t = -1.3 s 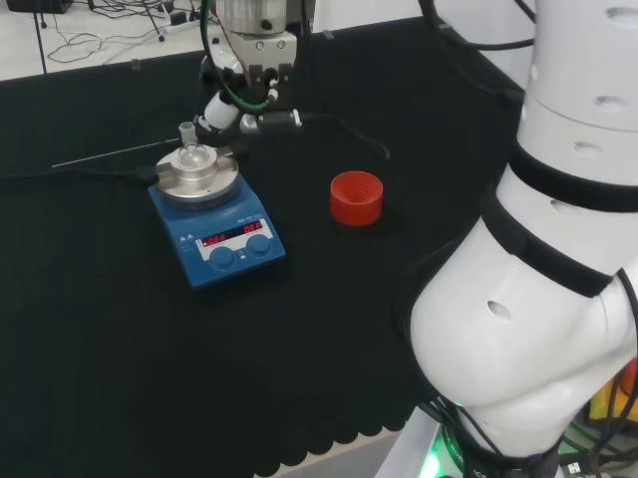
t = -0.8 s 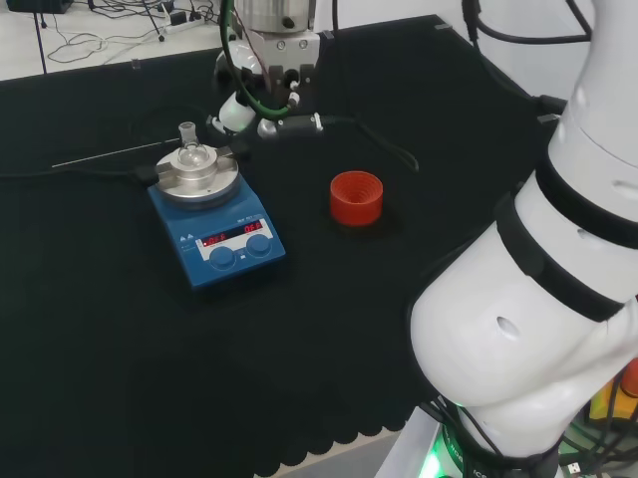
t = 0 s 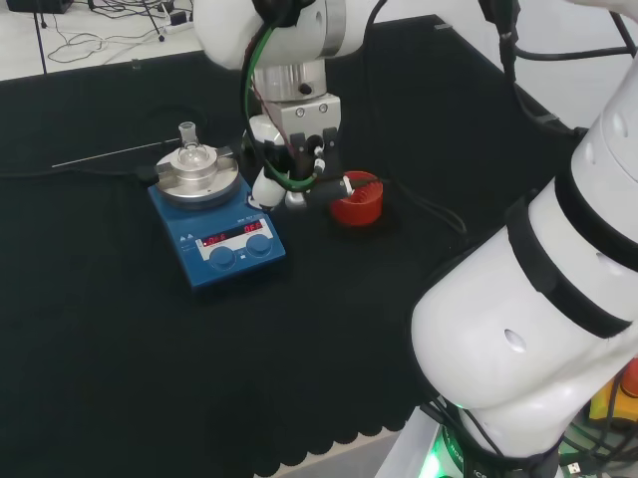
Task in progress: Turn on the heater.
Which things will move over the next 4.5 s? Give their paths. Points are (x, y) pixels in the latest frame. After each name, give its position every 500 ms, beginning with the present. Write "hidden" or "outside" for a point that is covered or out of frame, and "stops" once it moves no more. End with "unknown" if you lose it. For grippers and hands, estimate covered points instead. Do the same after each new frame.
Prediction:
robot's hand: (261, 193) (277, 219) (275, 237) (265, 250) (260, 262) (260, 261) (262, 262) stops

